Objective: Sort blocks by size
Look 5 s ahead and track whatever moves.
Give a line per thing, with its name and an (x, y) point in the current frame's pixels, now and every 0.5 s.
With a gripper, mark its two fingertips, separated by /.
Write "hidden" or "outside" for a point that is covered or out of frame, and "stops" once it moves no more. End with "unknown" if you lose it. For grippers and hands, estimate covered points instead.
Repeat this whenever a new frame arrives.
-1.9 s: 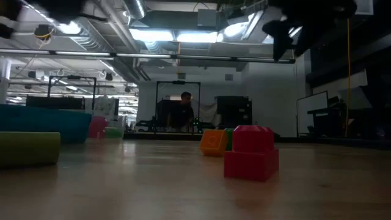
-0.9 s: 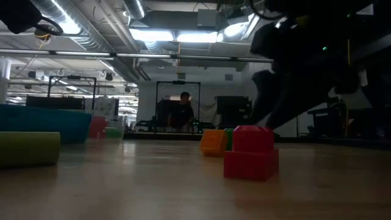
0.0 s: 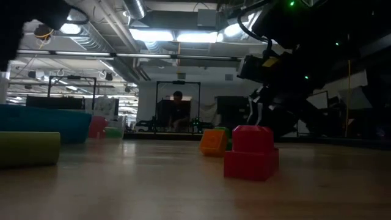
green two-stud block: (232, 139) (208, 119) (173, 63) (164, 39) (164, 37) (163, 36) (162, 35) (161, 34) (157, 37) (139, 55) (100, 79)
robot's left gripper: (3, 69)/(10, 60) (105, 47)/(110, 34) (137, 47)/(149, 31) (150, 33)/(159, 13) (142, 44)/(153, 26) (146, 41)/(157, 22) (152, 39)/(163, 20) (156, 40)/(167, 23) (156, 39)/(164, 25) (137, 57)/(146, 49) (96, 79)/(105, 81)
robot's right gripper: (244, 143)/(241, 138) (217, 120)/(216, 115) (174, 57)/(174, 53) (168, 42)/(167, 36) (167, 40)/(167, 34) (168, 41)/(167, 35) (168, 41)/(167, 36) (166, 39)/(166, 33) (166, 38)/(166, 33) (185, 50)/(181, 39) (227, 54)/(215, 44)

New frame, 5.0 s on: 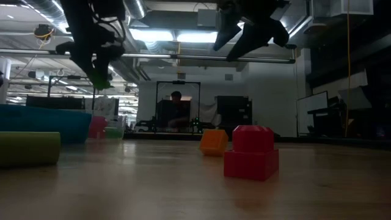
olive green cylinder: (27, 149) (27, 149) (27, 149) (27, 149) (27, 149) (27, 149) (21, 129) (17, 56) hidden hidden hidden
robot's left gripper: (96, 79)/(105, 81) (89, 87)/(100, 90) (100, 94)/(110, 89) (99, 68)/(105, 51) (42, 111)/(35, 93) (29, 160)/(18, 151) (4, 143)/outside outside outside outside outside
robot's right gripper: (227, 54)/(215, 44) (231, 57)/(218, 47) (236, 60)/(222, 50) (238, 61)/(224, 52) (248, 61)/(232, 54) (277, 51)/(264, 45) (257, 84)/(245, 78) (246, 108)/(226, 99) (233, 120)/(210, 105) (228, 135)/(202, 119) (227, 140)/(202, 123)

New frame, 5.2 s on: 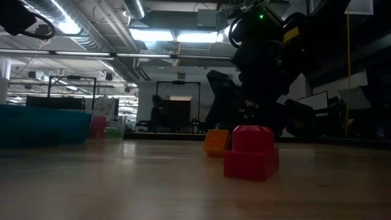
small orange block: (218, 142) (216, 143) (184, 108) (151, 80) (114, 84) (81, 89) hidden hidden hidden hidden hidden
robot's left gripper: outside outside outside (27, 66)/(33, 56) (46, 58)/(50, 45) (47, 56)/(51, 43) (47, 56)/(51, 43) outside outside outside outside
robot's right gripper: (227, 140)/(202, 123) (223, 149)/(197, 132) (211, 144)/(196, 132) (138, 71)/(134, 60) (94, 67)/(97, 58) (74, 84)/(78, 74) (74, 94)/(81, 80) (105, 94)/(104, 80) (137, 79)/(132, 67) (170, 89)/(160, 81) (175, 84)/(165, 76)

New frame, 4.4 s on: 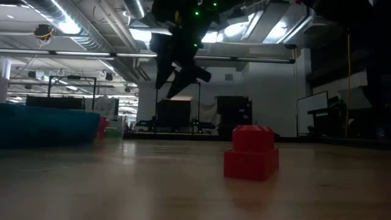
robot's right gripper: (168, 92)/(158, 83) (175, 84)/(165, 76) (175, 84)/(165, 76) (176, 84)/(165, 76) (178, 85)/(168, 78) (181, 86)/(170, 79) (184, 87)/(174, 81) (190, 85)/(180, 79) (193, 82)/(183, 77) (199, 79)/(188, 74) (201, 79)/(189, 75)

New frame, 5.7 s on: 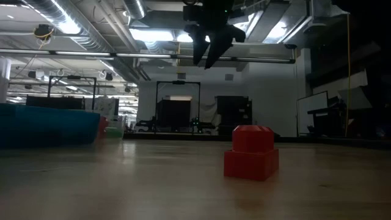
robot's left gripper: outside outside outside outside outside outside outside outside outside outside (7, 44)/outside
robot's right gripper: (208, 63)/(197, 60) (222, 57)/(208, 55) (255, 16)/(236, 16) (325, 29)/(295, 27) (335, 37)/(307, 35) (328, 33)/(302, 32) (324, 32)/(299, 31) stops

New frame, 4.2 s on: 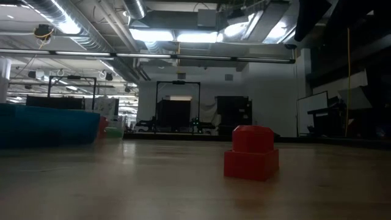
robot's left gripper: outside outside (34, 67)/(25, 69) (35, 87)/(24, 94) outside outside stops

